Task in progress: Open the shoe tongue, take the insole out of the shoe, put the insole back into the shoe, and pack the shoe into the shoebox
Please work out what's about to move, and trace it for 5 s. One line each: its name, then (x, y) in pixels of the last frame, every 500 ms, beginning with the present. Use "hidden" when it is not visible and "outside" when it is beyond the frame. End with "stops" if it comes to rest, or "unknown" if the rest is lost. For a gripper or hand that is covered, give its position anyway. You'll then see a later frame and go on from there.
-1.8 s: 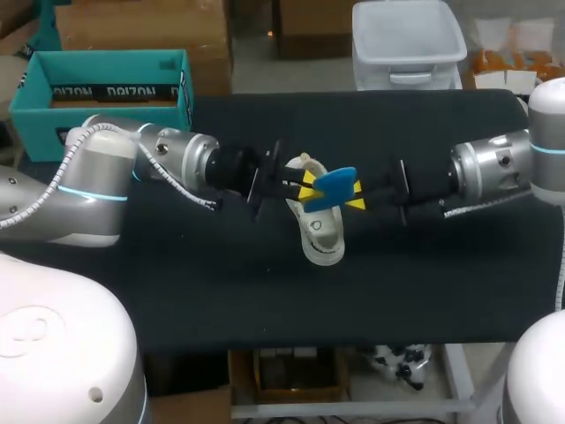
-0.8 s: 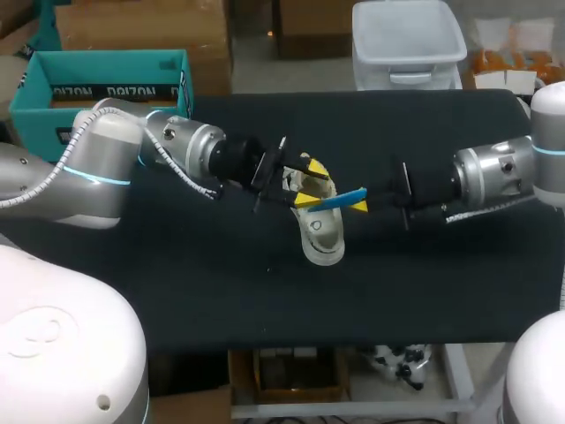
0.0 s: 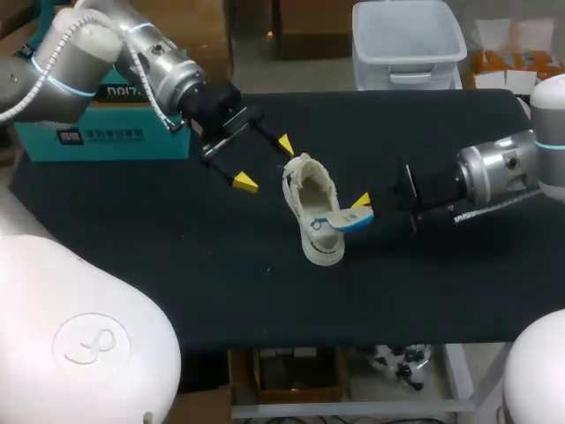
white and blue insole: (335, 219) (337, 224) (338, 227) (336, 223) (335, 219) (331, 217) (327, 215) (322, 217) stops
robot's left gripper: (271, 165) (252, 145) (253, 141) (258, 143) (263, 178) (261, 184) (260, 185) (260, 186) (266, 193) (288, 199) (300, 204)
robot's right gripper: (359, 211) (360, 220) (360, 222) (358, 217) (355, 212) (352, 212) (349, 207) (343, 213) stops

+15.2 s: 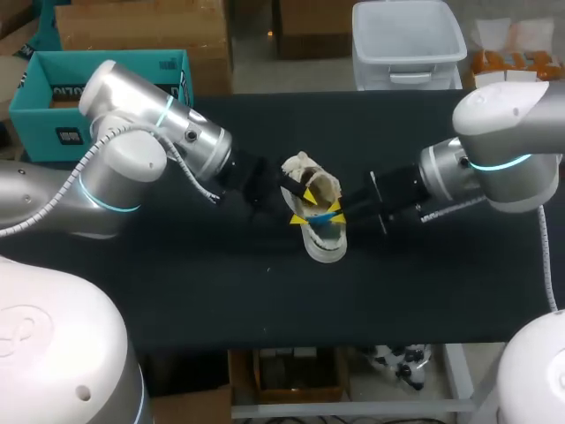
robot's left gripper: (306, 209) (295, 198) (272, 177) (258, 171) (242, 168) (226, 168) (231, 175) (248, 180) (252, 199) (274, 204) (289, 204)
robot's right gripper: (335, 217) (335, 230) (344, 229) (343, 219) (339, 212) (336, 231) (340, 217) (380, 213) (400, 207) (407, 199) (409, 188)

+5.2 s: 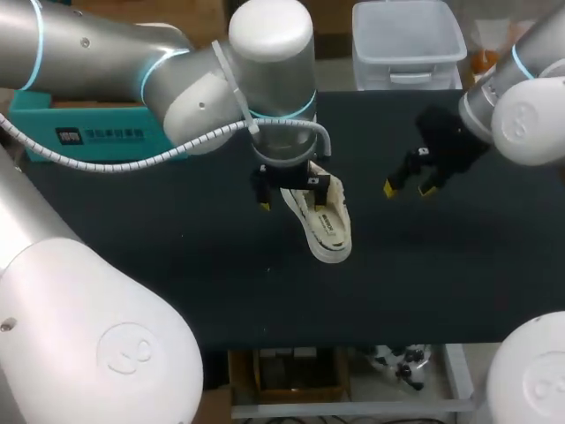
white and blue insole: (319, 211) (319, 211) (310, 203) (300, 195) (277, 173) (233, 131) (190, 89) (153, 64) (128, 65) (103, 65) (110, 93)
white lace-up sneaker: (317, 208) (317, 208) (309, 199) (301, 191) (279, 169) (236, 127) (194, 84) (158, 59) (132, 60) (106, 60) (111, 88)
robot's left gripper: (292, 202) (301, 198) (306, 198) (305, 189) (277, 156) (244, 126) (197, 68) (116, 11) (88, 9) (90, 36) (100, 72)
robot's right gripper: (409, 189) (419, 177) (428, 174) (430, 174) (424, 167) (414, 173) stops

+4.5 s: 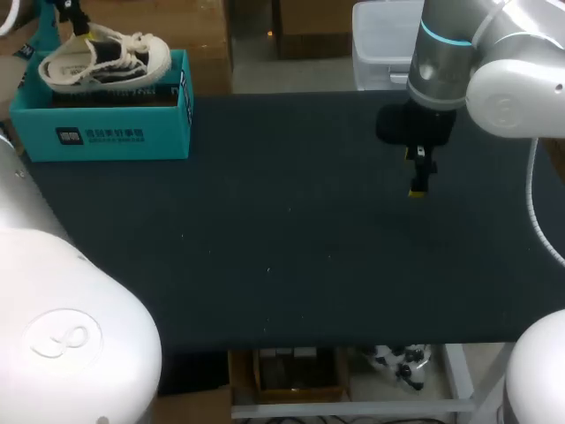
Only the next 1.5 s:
white and blue insole: (103, 65) (110, 93) (114, 107) (115, 110)
white lace-up sneaker: (106, 60) (111, 88) (115, 103) (116, 105)
robot's left gripper: (90, 36) (100, 72) (107, 89) (109, 76)

